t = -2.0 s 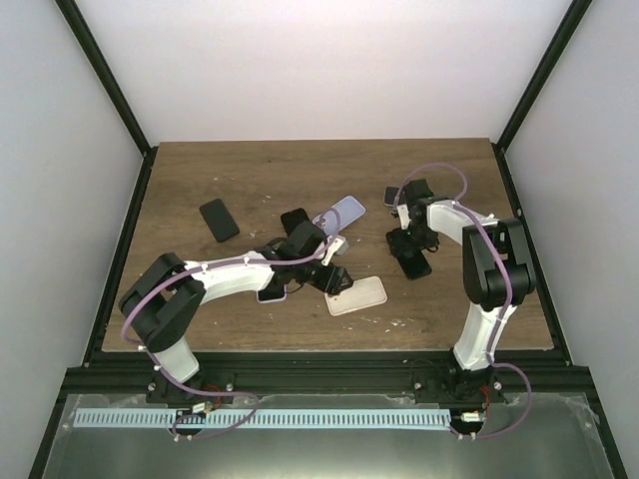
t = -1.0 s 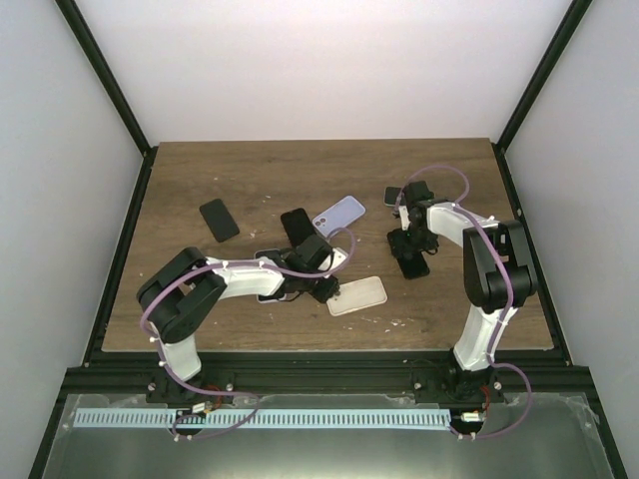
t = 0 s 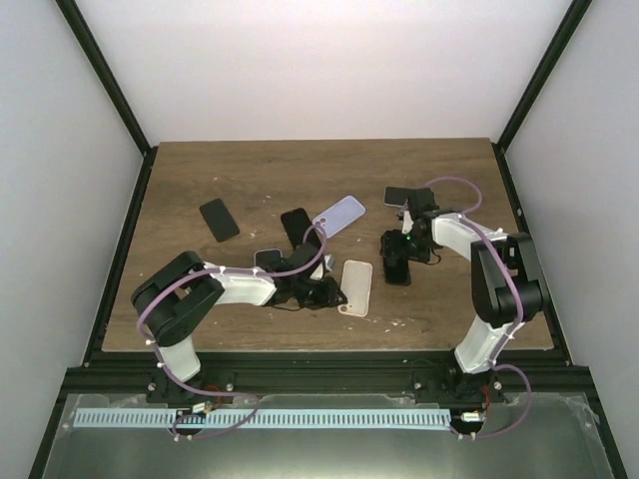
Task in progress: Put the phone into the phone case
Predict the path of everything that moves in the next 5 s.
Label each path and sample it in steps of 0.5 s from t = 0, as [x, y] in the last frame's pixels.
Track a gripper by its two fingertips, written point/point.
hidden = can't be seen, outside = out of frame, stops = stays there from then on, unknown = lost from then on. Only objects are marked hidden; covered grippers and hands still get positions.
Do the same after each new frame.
black phone: [395, 258] [367, 263] [351, 270] [352, 281] stops
robot's left gripper: [339, 302]/[346, 301] [321, 283]/[339, 277] [297, 272]/[316, 266] [304, 277]/[317, 273] [309, 281]/[320, 277] [317, 277]/[327, 273] [331, 277]/[340, 275] [339, 280]/[344, 279] [346, 278]/[348, 277] [345, 279]/[348, 278] [337, 279]/[345, 277]
robot's right gripper: [381, 253]/[406, 257] [353, 248]/[377, 253] [334, 260]/[357, 266] [339, 273]/[362, 279] [342, 274]/[366, 281] [342, 271]/[364, 276] [362, 283]/[374, 287] stops

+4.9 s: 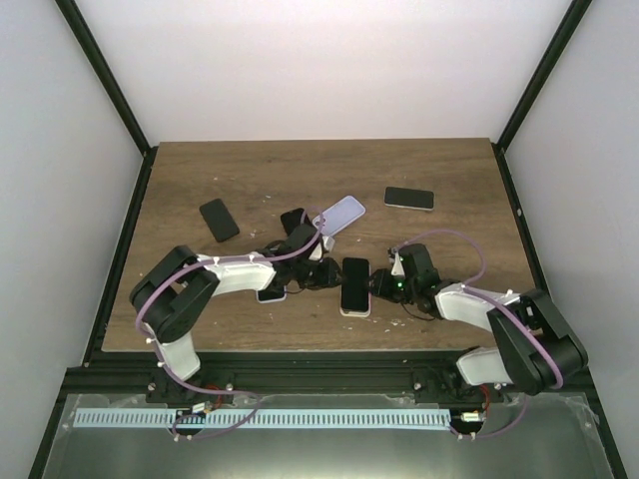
pale pink phone case: [355, 288] [355, 288] [352, 287] [346, 280] [336, 267] [325, 254] [325, 251] [326, 249] [327, 245] stops
black phone: [355, 284] [354, 284] [350, 283] [344, 277] [334, 264] [323, 251] [324, 249] [326, 247] stops
robot's left gripper: [339, 281]/[346, 280] [337, 283]/[341, 282] [335, 285]/[338, 285] [334, 287]/[337, 286] [297, 250]/[305, 245] [304, 245]/[306, 240] [308, 243]/[308, 242] [311, 245]/[311, 244] [307, 254]/[307, 252] [309, 257]/[309, 254] [314, 260]/[313, 259]
robot's right gripper: [364, 283]/[372, 286] [361, 282]/[370, 286] [355, 280]/[361, 285] [352, 280]/[354, 282] [345, 265]/[347, 267] [332, 248]/[332, 248] [329, 249]/[328, 249] [328, 250]/[327, 251] [334, 238]/[333, 238] stops

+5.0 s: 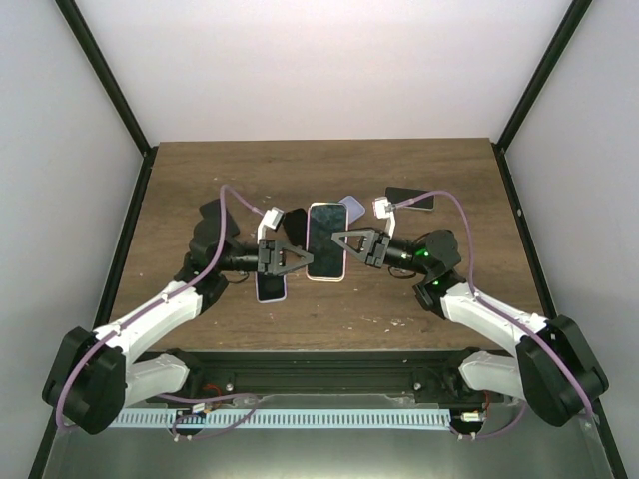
pale pink phone case: [326, 242] [327, 245] [325, 248] [325, 250] [325, 257] [325, 263] [325, 265] [323, 271] [321, 276] [319, 282] [318, 281]
black phone: [326, 242] [327, 243] [325, 247] [325, 250] [325, 257] [325, 263] [325, 265] [323, 271] [321, 277] [319, 283] [318, 282]
robot's left gripper: [314, 260]/[314, 259] [315, 262]/[315, 263] [311, 265]/[311, 266] [312, 266]/[312, 269] [317, 250]/[317, 256] [318, 251]/[318, 252] [317, 242]/[316, 249] [316, 241]/[315, 242] [315, 242]/[314, 244] [315, 251]/[314, 253] [313, 247]/[312, 252]
robot's right gripper: [333, 235]/[333, 234] [333, 239]/[333, 236] [332, 236]/[330, 231] [331, 227]/[330, 225] [327, 240]/[327, 237] [329, 255]/[328, 248] [332, 261]/[332, 259] [330, 268]/[330, 264] [328, 269]/[327, 262] [325, 256]/[325, 251] [324, 253]/[324, 251]

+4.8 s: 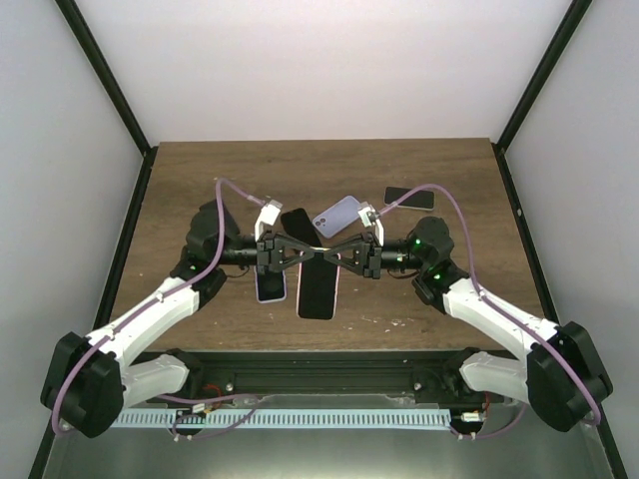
pale pink phone case: [318, 283] [317, 278] [316, 272] [319, 271] [321, 271] [321, 266] [317, 240] [315, 220] [315, 225] [315, 225] [317, 217]
black phone: [318, 284] [317, 278] [316, 272] [319, 272] [321, 272] [321, 267] [317, 240] [315, 220] [315, 226] [315, 226] [317, 217]
robot's left gripper: [314, 251]/[314, 253] [311, 258]/[309, 263] [310, 265]/[310, 266] [315, 266]/[314, 269] [315, 266]/[314, 269] [315, 262]/[315, 265] [311, 224]/[312, 226] [308, 217]/[309, 219] [308, 222]/[308, 223] [308, 225]/[308, 226] [306, 244]/[309, 246]
robot's right gripper: [325, 255]/[324, 253] [325, 245]/[325, 243] [328, 246]/[329, 237] [328, 256]/[327, 248] [328, 252]/[328, 249] [328, 250]/[328, 242] [329, 267]/[330, 260] [329, 262]/[329, 260] [327, 262]/[327, 257] [327, 259]/[327, 258] [326, 244]/[326, 244]

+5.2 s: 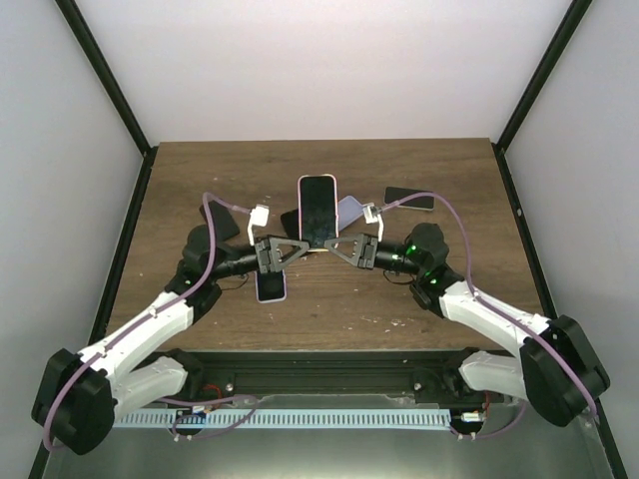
pale pink phone case: [318, 213] [319, 213] [333, 254] [345, 284] [351, 287] stops
black phone: [318, 213] [319, 213] [333, 253] [345, 284] [351, 287] stops
silver-edged phone: [409, 198] [409, 198] [409, 198] [409, 198] [409, 198] [409, 198] [409, 198] [409, 198] [411, 208] [417, 217] [416, 218]
robot's left gripper: [306, 244]/[309, 246] [312, 242]/[312, 243] [284, 237]/[304, 242] [258, 241]/[287, 243] [255, 247]/[284, 249] [254, 253]/[282, 260] [253, 252]/[281, 260] [250, 250]/[279, 258] [246, 248]/[276, 256] [243, 243]/[273, 243] [287, 205]/[305, 205]
robot's right gripper: [325, 244]/[325, 244] [326, 244]/[326, 244] [332, 264]/[334, 264] [352, 309]/[354, 310] [350, 288]/[373, 298] [386, 208]/[414, 224] [384, 175]/[411, 185] [375, 176]/[402, 182] [370, 194]/[394, 198] [381, 216]/[406, 223] [402, 210]/[434, 219]

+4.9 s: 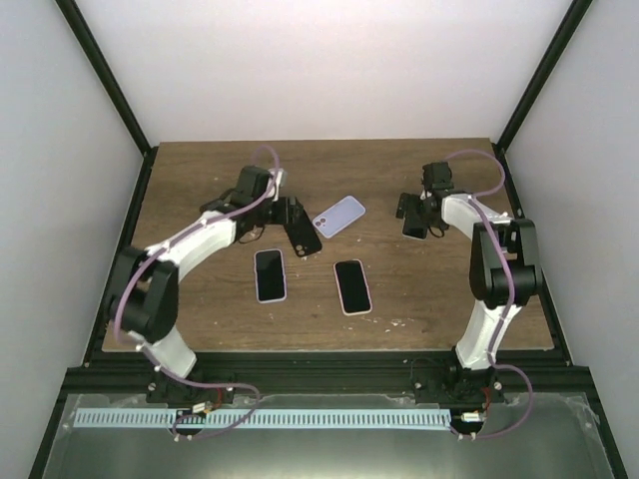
silver-edged phone: [416, 218] [416, 218] [418, 218] [416, 222] [412, 229] [408, 236] [410, 235] [414, 230] [414, 233] [397, 236] [352, 257]
black phone case: [301, 233] [301, 233] [300, 235] [300, 237] [300, 238] [300, 240] [306, 247] [311, 258] [315, 291] [316, 296] [316, 296]
robot's left gripper: [282, 208]/[301, 208] [308, 198]/[323, 200] [314, 213]/[328, 213] [330, 233]/[342, 233] [308, 214]/[322, 212] [284, 223]/[297, 223] [289, 230]/[293, 231] [318, 240]/[318, 240] [325, 279]/[324, 281] [316, 239]/[321, 278] [240, 200]/[268, 200]
robot's right gripper: [401, 210]/[433, 218] [405, 208]/[436, 216] [407, 210]/[433, 216] [408, 220]/[434, 225] [405, 231]/[431, 235] [394, 227]/[419, 230] [395, 223]/[422, 226] [399, 221]/[425, 224] [400, 224]/[427, 227] [384, 228]/[410, 226] [335, 260]/[357, 246]

